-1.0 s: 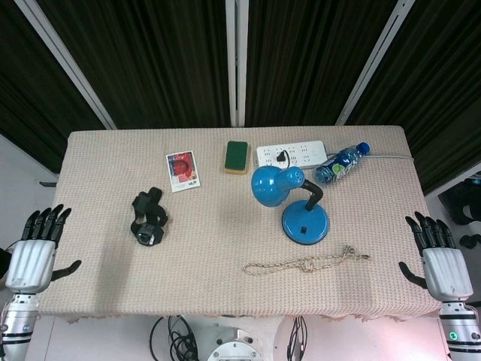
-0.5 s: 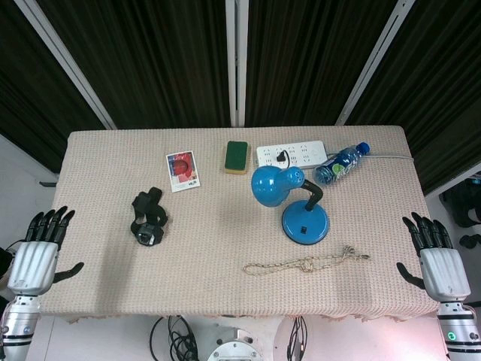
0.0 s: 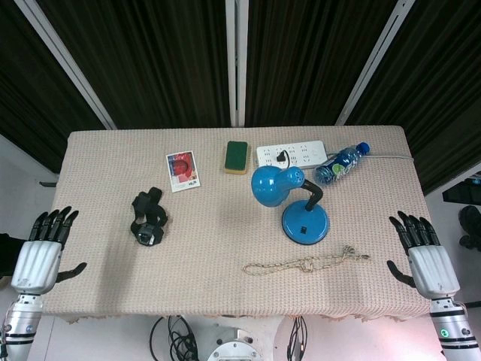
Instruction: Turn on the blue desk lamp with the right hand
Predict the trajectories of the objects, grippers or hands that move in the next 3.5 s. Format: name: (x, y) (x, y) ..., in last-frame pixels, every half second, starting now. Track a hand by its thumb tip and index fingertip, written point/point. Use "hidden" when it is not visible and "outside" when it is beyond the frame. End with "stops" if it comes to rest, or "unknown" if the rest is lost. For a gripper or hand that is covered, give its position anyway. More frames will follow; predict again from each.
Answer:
right robot hand: (388, 261)/(390, 217) (354, 265)/(345, 225) (336, 257)/(320, 230) (326, 254)/(309, 230) (322, 253)/(305, 230) (320, 254)/(302, 230) (333, 255)/(321, 226) (369, 255)/(367, 216)

